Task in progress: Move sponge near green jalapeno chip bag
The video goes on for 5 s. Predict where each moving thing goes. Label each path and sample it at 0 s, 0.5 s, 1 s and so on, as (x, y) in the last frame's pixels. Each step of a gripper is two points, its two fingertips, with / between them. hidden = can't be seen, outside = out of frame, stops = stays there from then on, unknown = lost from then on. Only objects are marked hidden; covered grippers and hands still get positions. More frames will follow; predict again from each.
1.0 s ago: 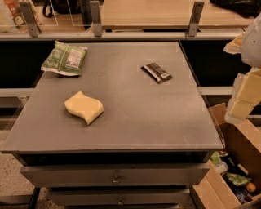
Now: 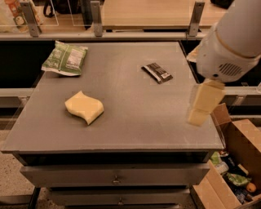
robot gripper: (193, 123)/(187, 58) (167, 128)/(165, 64) (140, 132)/(144, 70) (134, 131)/(140, 71) (119, 129)/(130, 74) (107, 128)/(120, 76) (97, 129)/(111, 80) (91, 133)/(105, 84) (84, 136)/(99, 87) (82, 131)/(93, 95) (81, 124)/(87, 102)

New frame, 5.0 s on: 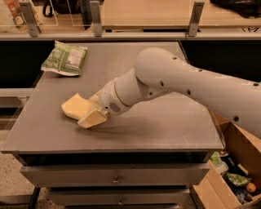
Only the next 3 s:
yellow sponge: (81, 110) (82, 101) (82, 87) (79, 79) (77, 76) stops
robot gripper: (81, 124)/(87, 102) (83, 112)/(87, 93) (83, 97)/(87, 81) (80, 87)/(85, 72) (78, 84)/(83, 69) (77, 84)/(83, 69) (76, 84)/(84, 67)

